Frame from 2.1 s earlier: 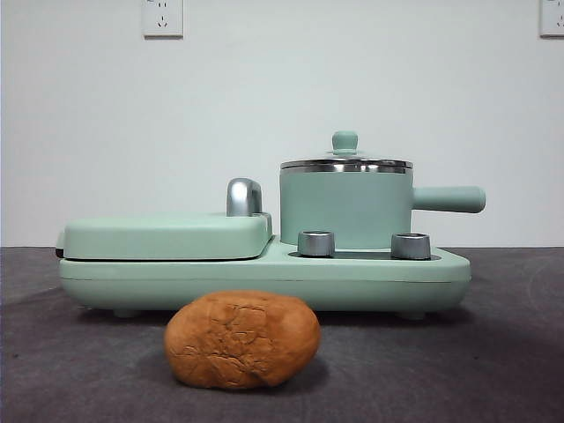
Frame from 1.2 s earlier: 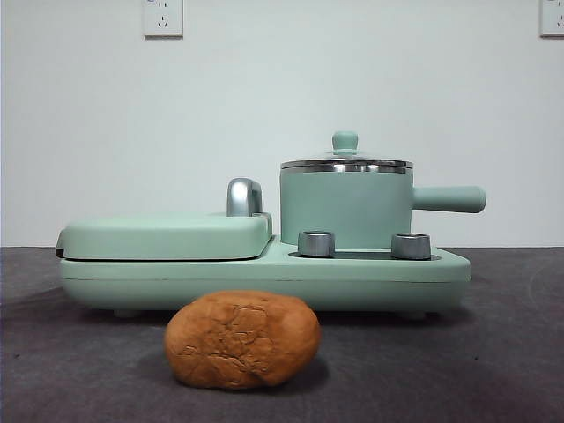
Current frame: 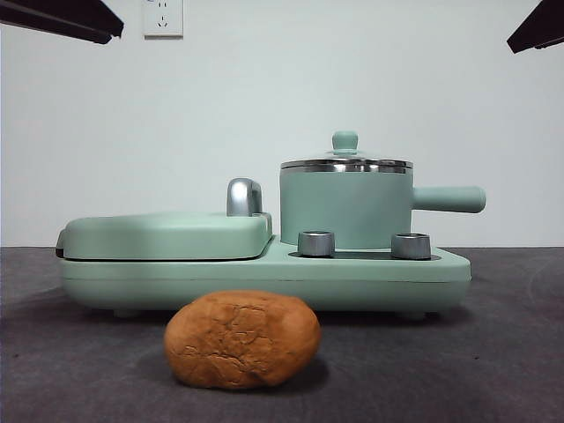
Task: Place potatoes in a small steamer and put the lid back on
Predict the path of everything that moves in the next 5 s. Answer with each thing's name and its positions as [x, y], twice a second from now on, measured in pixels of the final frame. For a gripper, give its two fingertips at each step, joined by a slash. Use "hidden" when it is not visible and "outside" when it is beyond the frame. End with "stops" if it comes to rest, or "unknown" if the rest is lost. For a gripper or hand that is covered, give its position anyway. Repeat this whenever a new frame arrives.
glass lid with green knob: [346, 157] [346, 157] [346, 157] [346, 157] [346, 157] [347, 157] [347, 157] [348, 154] [349, 133] [330, 80] [288, 32]
left gripper: [107, 40]/[122, 31] [149, 41]/[171, 33] [239, 71]/[265, 64] [305, 105]/[331, 100] [331, 128]/[356, 123] [338, 146]/[360, 141] [340, 145]/[360, 141] [342, 141]/[361, 137] [342, 118]/[361, 112] [322, 59]/[343, 54] [294, 12]/[316, 6]

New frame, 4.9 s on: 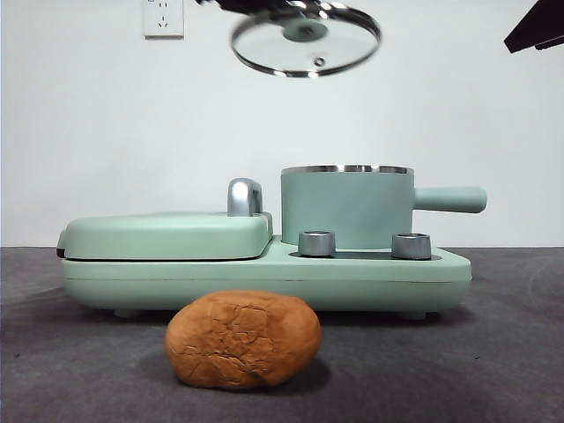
brown potato: [242, 339] [242, 339] [242, 339] [242, 339] [242, 339] [242, 339] [248, 328] [306, 228] [388, 78] [377, 87] [361, 123]
glass lid with green knob: [306, 38] [245, 16] [153, 14] [51, 34] [24, 19] stops
right gripper: [508, 48]/[537, 47] [498, 44]/[526, 44] [471, 49]/[496, 54] [396, 95]/[418, 106] [292, 197]/[323, 196] [250, 298]/[275, 289] [256, 351]/[286, 333] [319, 234]/[370, 224] [392, 75]/[445, 78] [375, 85]/[421, 89] [355, 138]/[391, 142]

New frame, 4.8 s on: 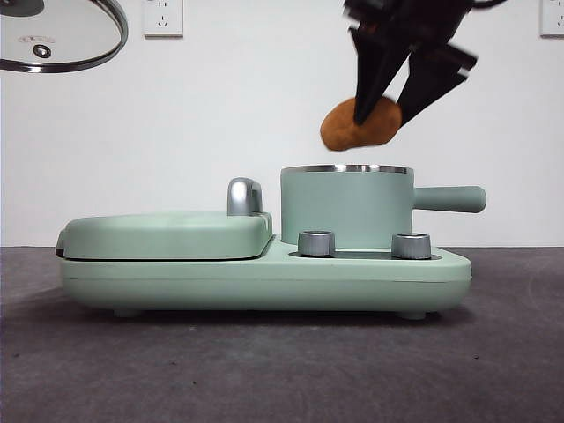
glass lid with green knob: [24, 20] [24, 20] [24, 20] [22, 23] [26, 31] [77, 34] [178, 61] [277, 92] [330, 112] [343, 138] [346, 154]
left gripper: outside outside outside outside outside [78, 5]/[113, 0] [159, 35]/[191, 28] [263, 72]/[289, 63] [322, 96]/[342, 88] [336, 124]/[355, 119] [339, 142]/[358, 138]
right gripper: [359, 123]/[398, 126] [351, 158]/[383, 161] [343, 191]/[369, 194] [354, 118]/[389, 125] [435, 48]/[471, 58] [531, 24]/[546, 34] outside outside outside outside outside

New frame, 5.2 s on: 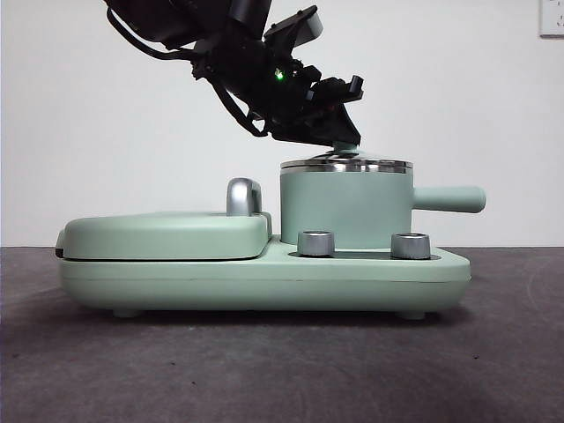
left gripper: [340, 145]/[360, 142] [339, 145]/[360, 142] [325, 140]/[361, 134] [264, 85]/[302, 66] [160, 87]/[196, 63] [71, 83]/[98, 60] [21, 63]/[51, 38] [0, 53]/[34, 27] outside outside outside

